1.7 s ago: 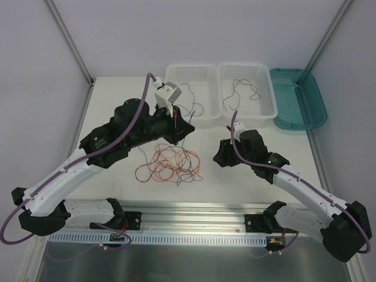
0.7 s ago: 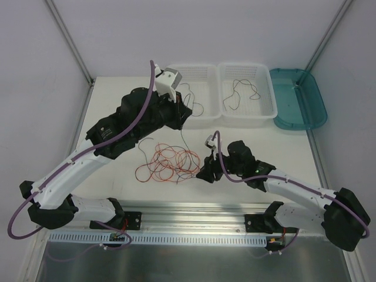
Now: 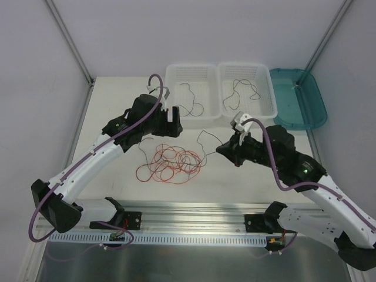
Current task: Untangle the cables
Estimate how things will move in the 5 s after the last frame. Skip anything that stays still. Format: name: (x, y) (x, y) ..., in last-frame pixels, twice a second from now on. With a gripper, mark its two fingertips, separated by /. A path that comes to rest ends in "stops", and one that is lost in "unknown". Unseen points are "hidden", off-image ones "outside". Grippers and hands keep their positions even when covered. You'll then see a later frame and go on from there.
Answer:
dark purple cable: (193, 155) (211, 134) (215, 130) (210, 130) (219, 128) (235, 126) (243, 115) (209, 96) (189, 79) (193, 88) (190, 103)
dark brown cable: (175, 162) (175, 160) (176, 160) (177, 159) (177, 156) (175, 151) (174, 153) stops
robot's left gripper: (163, 126)/(182, 128) (150, 137)/(170, 141) (164, 145)/(179, 155) (185, 149)/(191, 165) (187, 155)/(187, 156) (168, 142)/(168, 142) (161, 148)/(162, 148) (143, 143)/(162, 151) (126, 134)/(148, 138) stops
robot's right gripper: (217, 149)/(217, 149) (246, 107)/(246, 107) (243, 105)/(243, 105) (231, 113)/(231, 113) (242, 115)/(242, 115) (266, 119)/(266, 119) (273, 104)/(273, 104) (220, 69)/(220, 69) (198, 43)/(198, 43) (198, 65)/(199, 65) (191, 99)/(203, 96)

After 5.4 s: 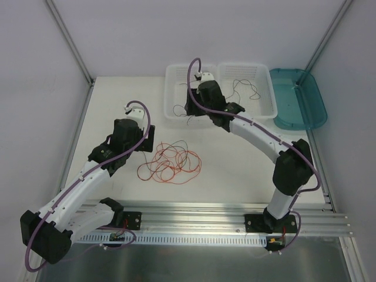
dark brown cable: (174, 156) (174, 156) (174, 156) (174, 156) (174, 156) (174, 156) (174, 156) (174, 156) (174, 155) (175, 141) (195, 121)
robot's right gripper: (187, 107)/(196, 106) (184, 121)/(191, 121) (186, 122)/(190, 122) (187, 124)/(187, 124) (187, 90)/(187, 90) (193, 105)/(199, 105) (182, 107)/(196, 102) (179, 151)/(189, 140) (182, 148)/(184, 145) (189, 128)/(189, 128) (223, 100)/(223, 100)

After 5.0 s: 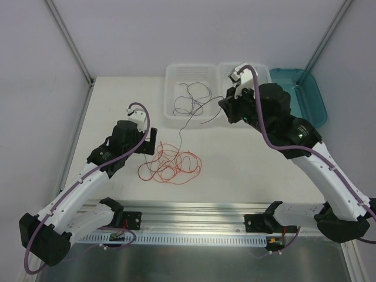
dark brown cable: (192, 122) (253, 91) (247, 84) (242, 80) (241, 85) (239, 94) (238, 102) stops
short orange cable: (182, 164) (183, 164) (183, 164) (183, 164) (183, 164) (183, 164) (183, 164) (183, 164) (183, 164) (186, 163) (202, 151)
long orange cable: (177, 165) (179, 164) (179, 164) (179, 164) (179, 164) (179, 164) (179, 164) (179, 164) (179, 164) (180, 164) (188, 162)
robot's left gripper: (133, 137)/(154, 142) (136, 139)/(157, 145) (138, 140)/(158, 146) (138, 140)/(158, 146) (138, 140)/(159, 146) (138, 140)/(159, 147) (138, 140)/(159, 146) (138, 139)/(159, 146) (138, 139)/(159, 146) (139, 140)/(159, 147) (147, 146)/(165, 153)
robot's right gripper: (220, 101)/(220, 101) (281, 68)/(281, 68) (283, 76)/(283, 76) (269, 58)/(269, 58) (262, 67)/(262, 67) (245, 89)/(254, 91) (233, 87)/(248, 87) (195, 156)/(205, 151) (191, 170)/(197, 166) (195, 167)/(195, 167) (226, 130)/(226, 130)

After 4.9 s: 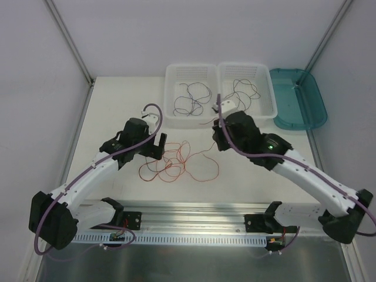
short orange cable: (198, 150) (221, 154) (244, 157) (265, 155) (285, 152) (266, 144) (241, 144) (235, 148) stops
long orange cable: (187, 163) (189, 160) (191, 157) stops
robot's left gripper: (145, 144)/(164, 151) (154, 152)/(172, 156) (168, 161)/(185, 165) (166, 161)/(180, 163) (163, 154)/(182, 157) (151, 139)/(171, 143) (143, 147)/(163, 153) stops
robot's right gripper: (214, 137)/(214, 137) (254, 128)/(254, 128) (271, 135)/(271, 135) (321, 115)/(321, 115) (325, 84)/(325, 84) (279, 104)/(279, 104) (257, 146)/(257, 146) (235, 147)/(247, 148) (221, 139)/(237, 138) (232, 153)/(251, 151) (235, 158)/(253, 154)

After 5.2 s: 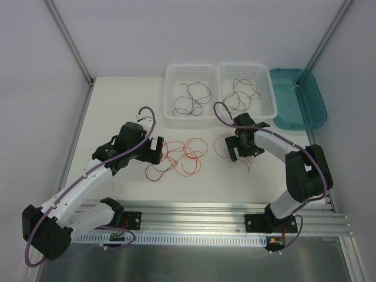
short orange cable: (235, 150) (235, 150) (238, 146) (242, 140) (253, 124) (271, 107) (300, 88) (304, 80) (289, 93) (286, 95) (284, 96)
robot's right gripper: (235, 160)/(254, 155) (237, 161)/(254, 155) (244, 156)/(250, 155) (246, 154)/(246, 154) (257, 115)/(257, 115) (287, 99)/(287, 99) (337, 57)/(337, 57) (320, 61)/(320, 61) (295, 95)/(297, 96) (291, 93)/(306, 101) (234, 102)/(250, 103)

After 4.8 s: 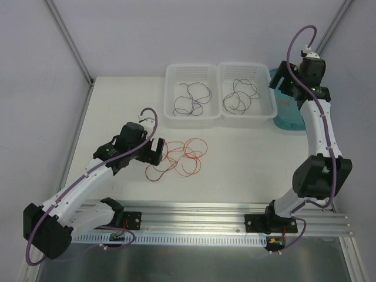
long orange cable: (190, 156) (190, 156) (190, 156) (189, 156) (197, 154) (224, 153) (274, 154) (319, 153) (284, 153) (229, 151) (235, 161)
red-orange looped cable: (164, 161) (164, 161) (164, 161) (164, 161) (165, 164) (165, 166) (159, 166) (156, 166) stops
short dark cable: (159, 164) (159, 164) (159, 164) (159, 164) (158, 165) (155, 166) (150, 167) (147, 168) stops
robot's left gripper: (142, 150)/(162, 157) (144, 150)/(163, 157) (147, 155)/(167, 158) (159, 161)/(178, 162) (167, 166)/(168, 166) (165, 163)/(165, 163) (155, 163)/(155, 163) (152, 162)/(152, 162) (148, 160)/(159, 159) (149, 147)/(168, 147) (158, 148)/(176, 151)
robot's right gripper: (272, 83)/(289, 89) (203, 140)/(216, 134) (194, 158)/(204, 151) (195, 155)/(195, 155) (207, 144)/(207, 144) (258, 139)/(258, 139) (288, 137)/(288, 137) (357, 125)/(357, 125) (281, 128)/(281, 128) (261, 128)/(261, 128) (248, 149)/(248, 149)

